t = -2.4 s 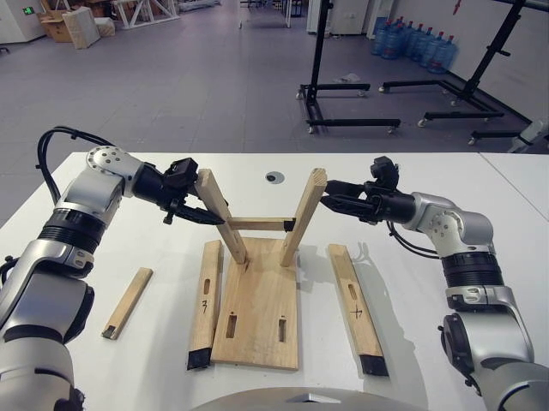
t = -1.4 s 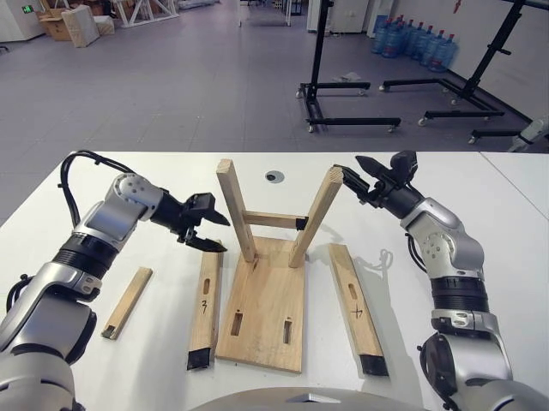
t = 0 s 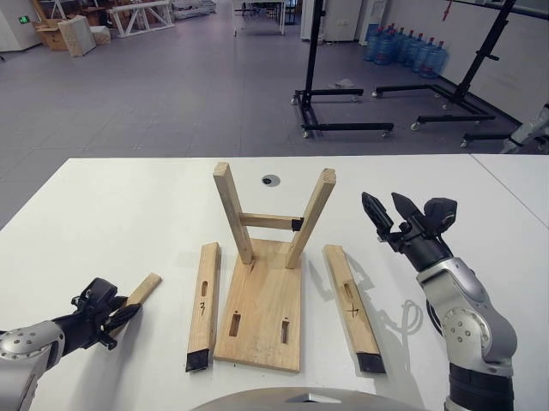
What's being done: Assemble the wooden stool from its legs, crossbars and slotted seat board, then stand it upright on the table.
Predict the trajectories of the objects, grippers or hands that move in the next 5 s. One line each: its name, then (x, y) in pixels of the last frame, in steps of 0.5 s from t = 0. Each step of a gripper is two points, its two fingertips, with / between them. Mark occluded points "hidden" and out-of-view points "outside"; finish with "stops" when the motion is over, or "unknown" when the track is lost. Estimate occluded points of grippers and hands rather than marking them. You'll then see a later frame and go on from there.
wooden stool seat with two legs and crossbar: (267, 274) (269, 273) (269, 273) (269, 273) (269, 273) (277, 269) (290, 264) (295, 264) stops
short wooden crossbar: (134, 306) (168, 218) (254, 189) (268, 205) (263, 201) (290, 187) (329, 196) (359, 230) (384, 266) (385, 275) (392, 275)
wooden leg marked 4: (353, 309) (355, 309) (355, 309) (355, 309) (355, 309) (356, 310) (360, 311) (361, 312) (360, 312) (362, 312) (370, 314)
left gripper: (130, 298)/(142, 305) (162, 212)/(178, 220) (247, 183)/(262, 200) (262, 197)/(274, 214) (259, 193)/(271, 209) (245, 193)/(262, 211) (241, 208)/(260, 228) (238, 221)/(258, 240) (230, 227)/(251, 243) stops
right gripper: (363, 193)/(392, 193) (378, 155)/(394, 158) (319, 167)/(319, 158) (256, 178)/(265, 177) (265, 176)/(271, 174) (297, 162)/(305, 162) (335, 163)/(345, 163) (358, 197)/(369, 196) (379, 243)/(389, 242) (384, 252)/(394, 252) (390, 253)/(401, 253)

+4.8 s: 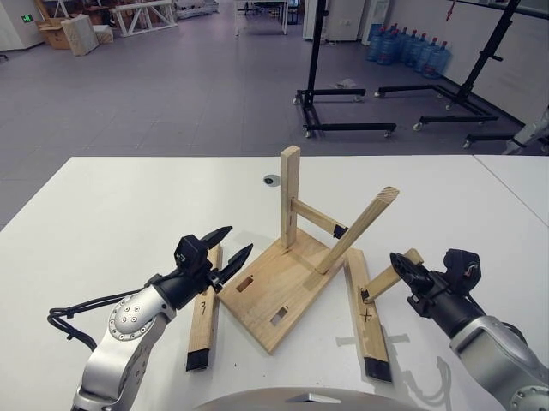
wooden stool seat with two legs and crossbar: (295, 264) (295, 264) (295, 264) (295, 264) (295, 264) (294, 264) (280, 251) (271, 243) stops
short wooden crossbar: (391, 276) (393, 275) (384, 246) (384, 238) (385, 237) (385, 237) (385, 237) (382, 235) (382, 235) (377, 235) (373, 236)
wooden leg marked 4: (366, 314) (375, 313) (375, 281) (375, 271) stops
left gripper: (232, 227)/(253, 244) (234, 226)/(254, 245) (236, 218)/(255, 236) (235, 215)/(255, 233) (228, 215)/(249, 231) (227, 214)/(248, 230) (231, 211)/(252, 228) (234, 211)/(254, 228) (232, 214)/(253, 231) (235, 216)/(255, 233) (237, 219)/(257, 236)
right gripper: (390, 253)/(401, 253) (390, 252)/(402, 252) (378, 227)/(396, 231) (370, 231)/(401, 229) (388, 203)/(408, 194) (351, 243)/(364, 231) (317, 224)/(333, 215) (304, 197)/(322, 187) (361, 149)/(382, 143) (360, 155)/(379, 153) (348, 184)/(366, 184)

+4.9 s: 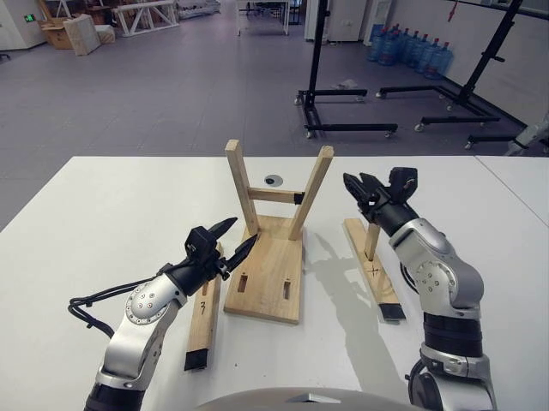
short wooden crossbar: (373, 236) (374, 236) (375, 236) (377, 234) (416, 189) (383, 160) (323, 166) (310, 184) (294, 182) (278, 180) (272, 202)
wooden leg marked 4: (374, 269) (373, 268) (371, 268) (370, 265) (384, 215) (325, 186) (259, 196) (253, 216) (237, 213) (222, 210) (217, 220)
left gripper: (238, 218)/(258, 235) (233, 223)/(254, 240) (230, 227)/(252, 243) (232, 224)/(254, 240) (230, 214)/(250, 229) (244, 209)/(253, 226) (258, 208)/(260, 234) (238, 190)/(249, 208) (226, 187)/(233, 204) (215, 184)/(218, 200) (216, 196)/(217, 215)
right gripper: (344, 173)/(360, 173) (366, 228)/(391, 227) (382, 273)/(412, 271) (369, 278)/(395, 276) (378, 238)/(401, 236) (336, 227)/(350, 214) (286, 247)/(295, 223) (284, 262)/(291, 238) (295, 264)/(297, 240) (306, 266)/(304, 242) (320, 256)/(317, 235)

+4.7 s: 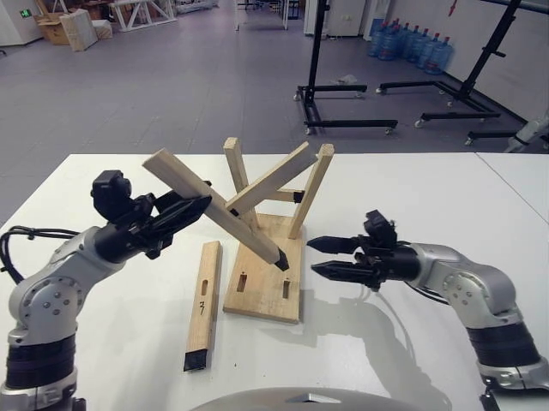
wooden stool seat with two legs and crossbar: (270, 242) (270, 242) (270, 242) (271, 237) (272, 230) (273, 225) (272, 227) (272, 231) (279, 239) stops
short wooden crossbar: (271, 179) (273, 217) (275, 255) (274, 252) (273, 238) (268, 226) (274, 240) (282, 253) (284, 258) (289, 264) (293, 267)
wooden leg marked 4: (215, 209) (218, 227) (222, 245) (222, 240) (223, 228) (220, 219) (226, 228) (233, 238) (234, 246) (237, 256) (238, 264)
left gripper: (210, 182)/(212, 198) (220, 205)/(220, 227) (230, 228)/(227, 256) (232, 223)/(229, 250) (232, 210)/(230, 236) (229, 201)/(227, 224) (236, 212)/(234, 237) (245, 223)/(242, 248) (244, 230)/(241, 254) (241, 240)/(238, 268) (221, 252)/(231, 273)
right gripper: (311, 267)/(306, 243) (327, 249)/(325, 229) (343, 231)/(344, 214) (345, 229)/(346, 214) (342, 232)/(344, 216) (341, 234)/(343, 218) (340, 235)/(342, 219) (338, 235)/(340, 219) (337, 234)/(340, 218) (337, 233)/(340, 217) (339, 243)/(343, 227)

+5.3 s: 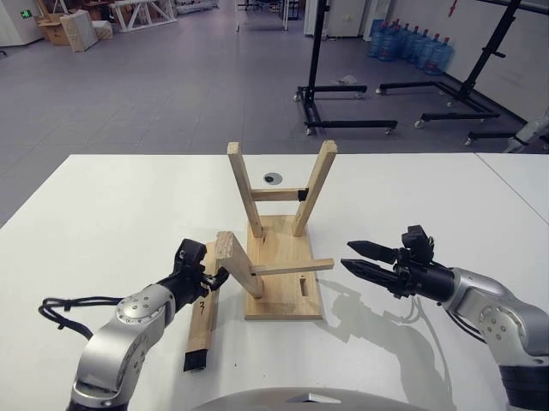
wooden leg marked 3: (202, 307) (189, 304) (177, 294) (176, 255) (188, 212) (249, 170) (269, 177) (303, 165) (362, 183) (351, 239) (356, 256)
left gripper: (201, 266)/(228, 268) (184, 269)/(211, 272) (171, 264)/(196, 267) (174, 225)/(196, 231) (190, 185)/(208, 195) (249, 149)/(263, 172) (256, 156)/(269, 179) (228, 151)/(234, 169) (180, 150)/(185, 164) (164, 175)/(172, 182) (165, 179)/(175, 186)
right gripper: (341, 260)/(347, 243) (336, 263)/(343, 246) (336, 257)/(343, 240) (358, 213)/(359, 199) (358, 175)/(355, 162) (285, 162)/(279, 141) (272, 153)/(269, 135) (308, 145)/(305, 125) (362, 173)/(359, 150) (347, 230)/(345, 210) (350, 258)/(346, 230)

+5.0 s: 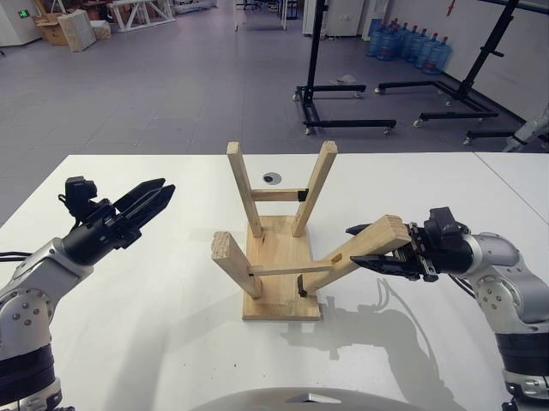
wooden stool seat with two legs and crossbar: (280, 241) (282, 242) (283, 242) (282, 242) (281, 242) (280, 242) (280, 242) (290, 217) (290, 212) (290, 207) (289, 205)
short wooden crossbar: (290, 268) (293, 270) (294, 271) (294, 271) (293, 270) (293, 270) (293, 270) (305, 236) (313, 228) (321, 221) (323, 217)
wooden leg marked 3: (356, 256) (357, 258) (355, 262) (351, 264) (349, 264) (347, 264) (347, 264) (351, 230) (353, 219) (356, 208) (356, 203)
wooden leg marked 4: (236, 265) (238, 266) (239, 267) (239, 267) (238, 267) (238, 266) (238, 266) (258, 235) (271, 231) (283, 227) (287, 224)
left gripper: (165, 179)/(175, 186) (169, 184)/(179, 191) (174, 188)/(185, 196) (175, 204)/(188, 212) (174, 228)/(189, 238) (173, 253)/(190, 263) (227, 303)/(238, 329) (256, 271)/(273, 289) (264, 266)/(280, 284) (272, 261)/(288, 279) (264, 252)/(280, 269)
right gripper: (350, 258)/(346, 230) (351, 263)/(346, 235) (348, 270)/(342, 241) (350, 274)/(343, 241) (359, 274)/(349, 236) (367, 275)/(355, 231) (424, 204)/(407, 179) (413, 166)/(398, 140) (377, 170)/(376, 140) (340, 175)/(353, 141) (324, 186)/(344, 150)

